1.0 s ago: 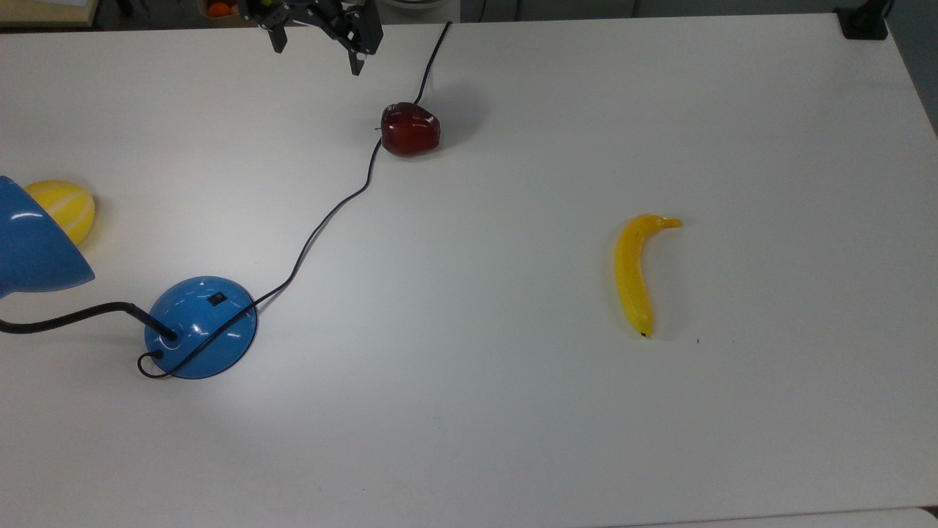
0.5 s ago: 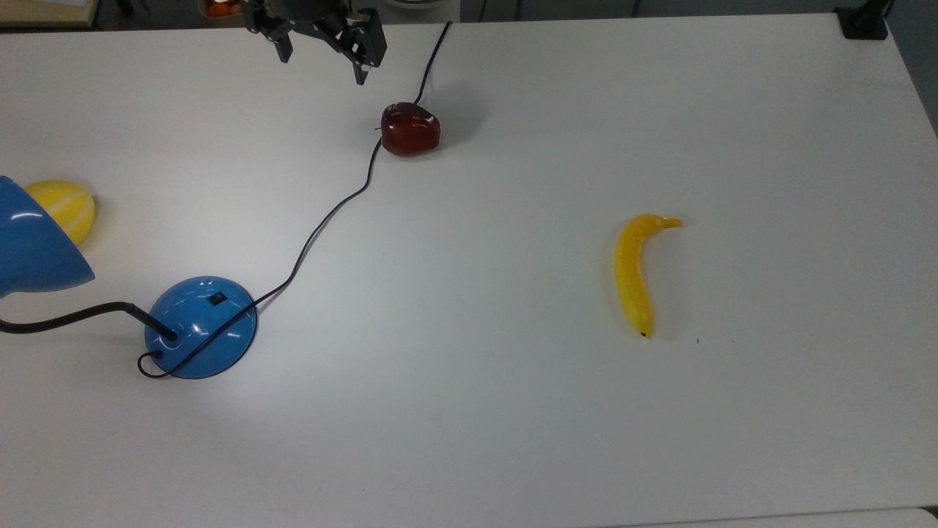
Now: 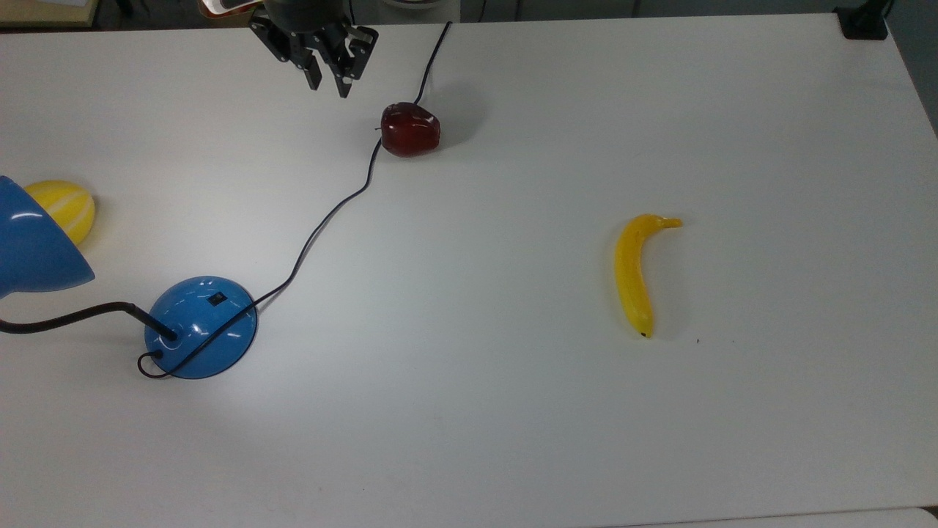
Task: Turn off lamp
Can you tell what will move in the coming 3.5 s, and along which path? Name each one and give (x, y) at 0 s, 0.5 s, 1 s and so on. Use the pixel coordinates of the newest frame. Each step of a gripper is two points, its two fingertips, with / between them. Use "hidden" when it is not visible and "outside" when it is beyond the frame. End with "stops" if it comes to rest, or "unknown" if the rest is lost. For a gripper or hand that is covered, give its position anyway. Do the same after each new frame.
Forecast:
gripper: (317, 86)/(344, 92) (276, 148)/(276, 148) (196, 245)/(197, 246) (181, 270)/(181, 271) (212, 294)/(213, 294) (226, 299)/(227, 299) (240, 298)/(241, 298) (242, 278)/(244, 279)

